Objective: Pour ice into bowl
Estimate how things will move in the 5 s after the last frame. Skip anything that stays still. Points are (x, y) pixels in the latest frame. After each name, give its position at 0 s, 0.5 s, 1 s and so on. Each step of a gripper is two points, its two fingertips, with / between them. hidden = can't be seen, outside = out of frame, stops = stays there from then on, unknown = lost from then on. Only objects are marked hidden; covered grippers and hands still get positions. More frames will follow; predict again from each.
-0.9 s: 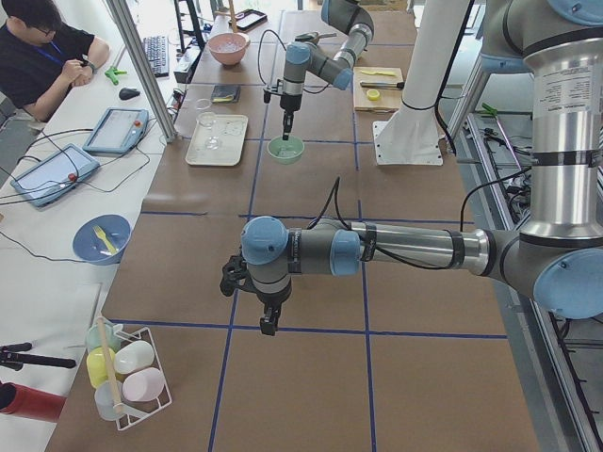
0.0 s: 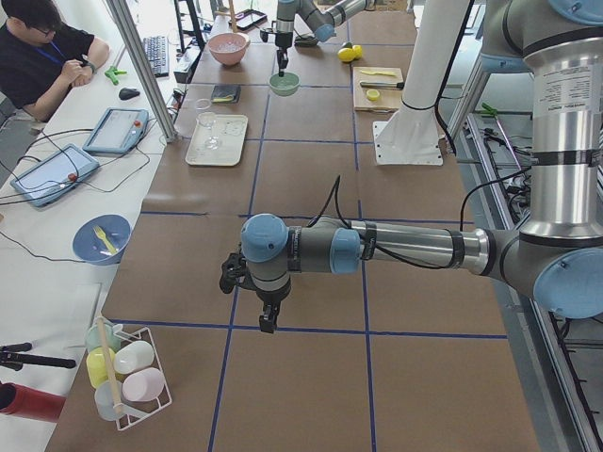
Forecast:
green bowl: (284, 84) (291, 77) (299, 71) stops
robot's right gripper: (281, 77)/(281, 77) (295, 61)/(295, 61) (298, 62)/(297, 62) (293, 56)/(291, 53) (288, 23)/(284, 14) (297, 2)/outside (305, 4)/outside (309, 8)/(308, 1) stops

